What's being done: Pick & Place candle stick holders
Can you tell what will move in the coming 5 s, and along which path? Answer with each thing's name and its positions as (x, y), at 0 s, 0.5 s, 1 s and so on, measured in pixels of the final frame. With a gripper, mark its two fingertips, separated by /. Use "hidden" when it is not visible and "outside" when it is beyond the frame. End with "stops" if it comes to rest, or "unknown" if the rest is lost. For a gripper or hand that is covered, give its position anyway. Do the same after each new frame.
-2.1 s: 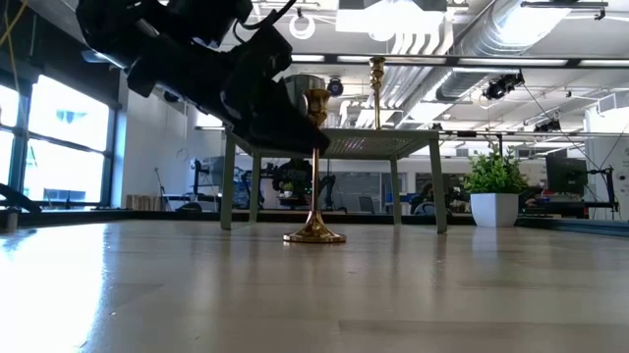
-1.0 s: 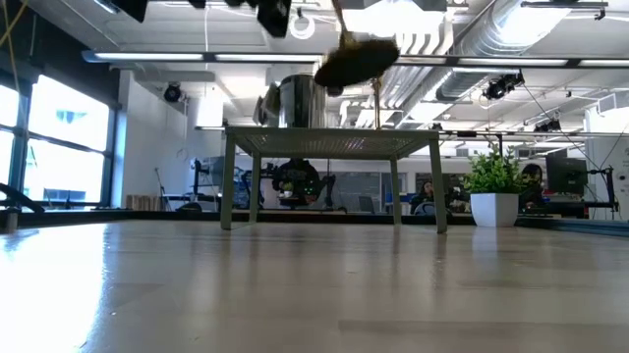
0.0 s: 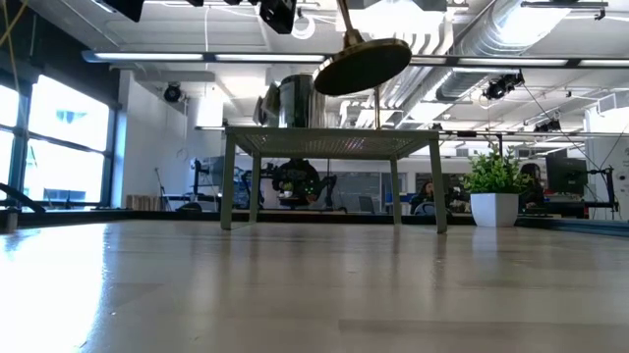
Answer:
gold candlestick holder: (354, 37) (354, 37) (354, 36) (355, 37) (359, 40) (396, 36) (445, 28) (470, 19) (440, 14) (391, 14) (379, 26)
robot's left gripper: outside outside outside outside outside outside (344, 11)/outside (313, 78)/(292, 35) (311, 81)/(291, 39) stops
robot's right gripper: outside outside outside/(341, 28) (320, 9)/(335, 31) (332, 14)/(333, 15) (340, 2)/(340, 3) outside outside outside (367, 3)/(368, 3) (386, 13)/(386, 13)

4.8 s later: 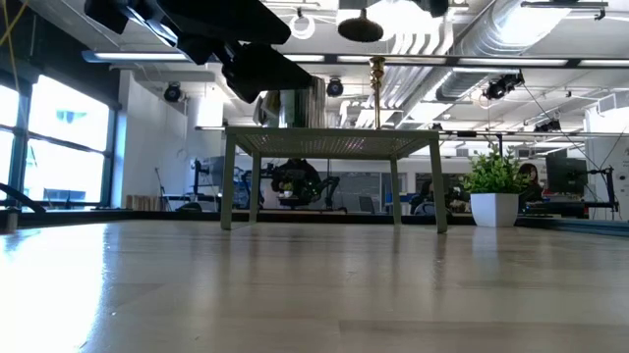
gold candlestick holder: (362, 14) (395, 43) (391, 62) (387, 80) (380, 87) stops
robot's right gripper: outside (389, 51)/(389, 51) (375, 74)/(375, 74) (380, 91)/(380, 91) (371, 106)/(372, 106) (370, 109)/(374, 111) (363, 99)/(373, 105) (376, 75)/(389, 81) (407, 19)/(409, 32) outside/(428, 11) (429, 44)/(431, 61)

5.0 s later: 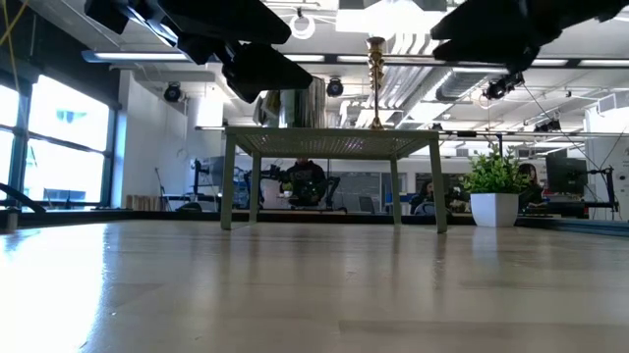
robot's right gripper: (429, 44)/(431, 61) outside/(447, 24) (479, 22)/(468, 63) outside/(614, 4) outside outside outside outside outside outside outside

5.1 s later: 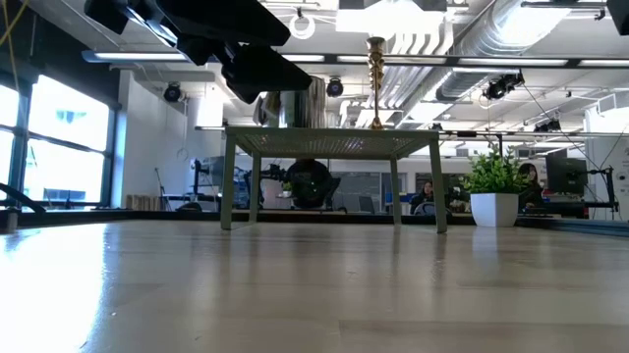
stainless steel pitcher: hidden hidden hidden hidden hidden hidden hidden hidden (623, 157) (615, 152) (609, 148)
robot's left gripper: (309, 85)/(288, 43) (309, 85)/(288, 44) (309, 86)/(288, 44) (309, 85)/(288, 44) (309, 85)/(288, 44) (309, 85)/(288, 44) (308, 86)/(288, 44) (308, 86)/(288, 44) (308, 86)/(288, 44) (308, 84)/(291, 36) (292, 79)/(300, 59)

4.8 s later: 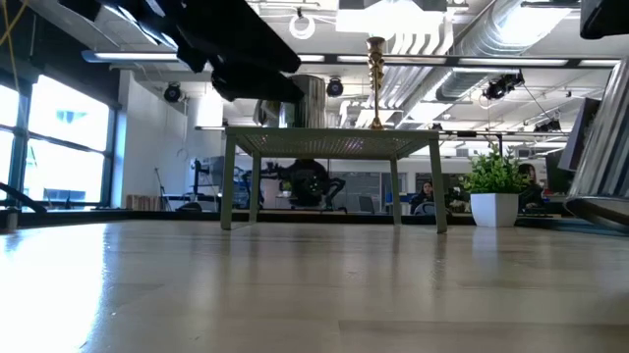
stainless steel pitcher: (609, 149) (607, 147) (598, 134) (560, 88) (499, 39) (449, 27) (407, 19) (402, 22) (403, 20) (402, 18) (407, 22)
robot's left gripper: (303, 99)/(299, 69) (290, 48)/(284, 40) (296, 32)/(283, 9) (296, 67)/(303, 16) (300, 74)/(311, 13) (332, 66)/outside (337, 48)/outside (339, 47)/outside (402, 71)/outside (421, 58)/outside (427, 63)/outside
robot's right gripper: outside outside outside (601, 143)/(539, 173) (521, 25)/(487, 77) (482, 32)/(455, 80) (437, 1)/(419, 55) (422, 12)/(410, 62) (427, 3)/(410, 57) outside/(409, 54) outside/(410, 55)

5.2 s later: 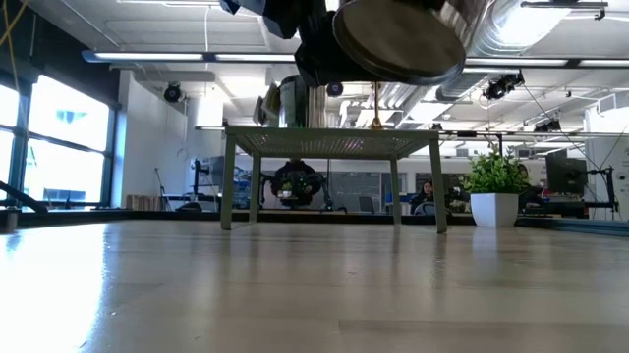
stainless steel pitcher: (409, 24) (409, 23) hidden hidden hidden (199, 65) (221, 76) (242, 81) (250, 81) (244, 67) (232, 66)
robot's left gripper: (425, 69)/outside (427, 68)/outside (417, 25)/outside outside (217, 8)/(244, 3) (184, 79)/(216, 83) (198, 98)/(231, 106) (218, 105)/(246, 115) (233, 98)/(261, 106) (233, 86)/(263, 92) (212, 82)/(242, 88)
robot's right gripper: outside/(406, 44) outside outside outside outside outside outside outside stops

